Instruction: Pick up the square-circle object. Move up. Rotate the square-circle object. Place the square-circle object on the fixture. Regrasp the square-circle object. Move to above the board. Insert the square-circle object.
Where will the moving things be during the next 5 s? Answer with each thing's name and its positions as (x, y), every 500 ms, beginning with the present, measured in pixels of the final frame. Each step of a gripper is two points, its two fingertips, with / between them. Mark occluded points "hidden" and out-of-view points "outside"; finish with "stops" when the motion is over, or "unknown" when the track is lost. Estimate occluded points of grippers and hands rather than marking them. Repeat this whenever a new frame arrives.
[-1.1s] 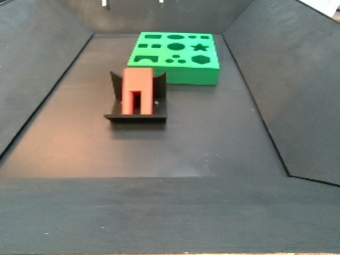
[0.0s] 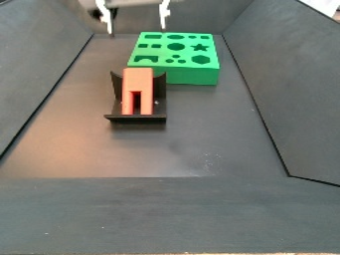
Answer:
red two-pronged square-circle peg: (138, 90) (138, 90) (139, 90) (137, 78) (129, 48) (121, 18) (115, 2) hidden hidden hidden hidden
gripper: (116, 35)/(161, 31) (120, 67)/(161, 63) (121, 86)/(159, 83) (127, 79)/(145, 77) (119, 54)/(139, 52) (110, 16)/(133, 14) outside outside outside outside outside

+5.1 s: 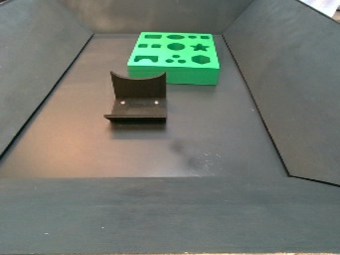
red two-pronged square-circle peg: hidden hidden hidden hidden hidden hidden hidden (190, 0) (194, 12) (201, 17) (203, 19)
gripper: outside outside outside outside outside outside outside outside (187, 9)/(199, 9) (194, 16)/(206, 16) (196, 15)/(208, 15)

